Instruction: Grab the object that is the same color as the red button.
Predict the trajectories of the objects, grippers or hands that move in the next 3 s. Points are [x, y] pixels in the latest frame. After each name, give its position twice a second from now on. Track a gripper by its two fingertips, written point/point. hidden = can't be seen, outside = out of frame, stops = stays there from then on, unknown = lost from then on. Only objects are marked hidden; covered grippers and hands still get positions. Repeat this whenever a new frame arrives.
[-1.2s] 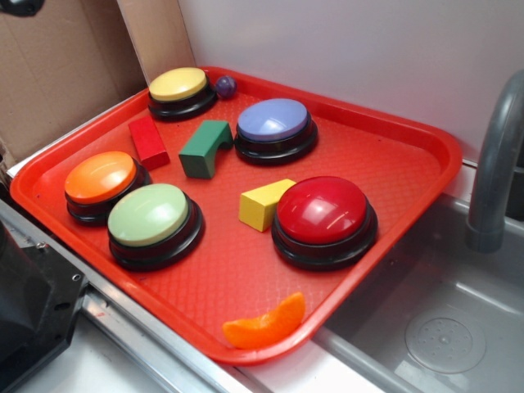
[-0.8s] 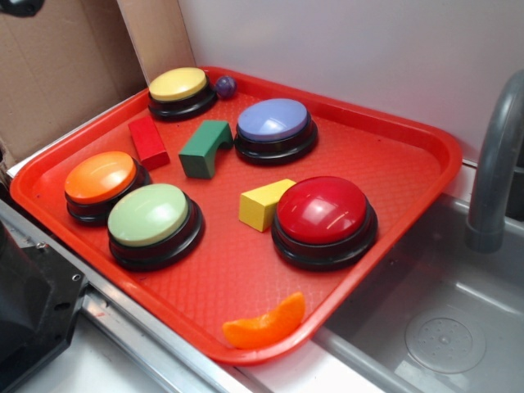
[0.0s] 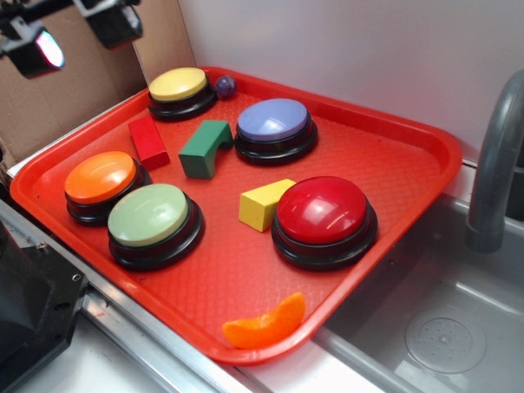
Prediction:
red rectangular block: [148, 143] [153, 139] [158, 135] [161, 132] [162, 132] [160, 117] [145, 57]
robot's right gripper: [69, 76]/[130, 50] [110, 108]/[162, 80] [131, 139]/[179, 116] [146, 144]/[190, 121] [151, 143]/[186, 124] [149, 134]/[185, 116] [140, 61]/[181, 52]

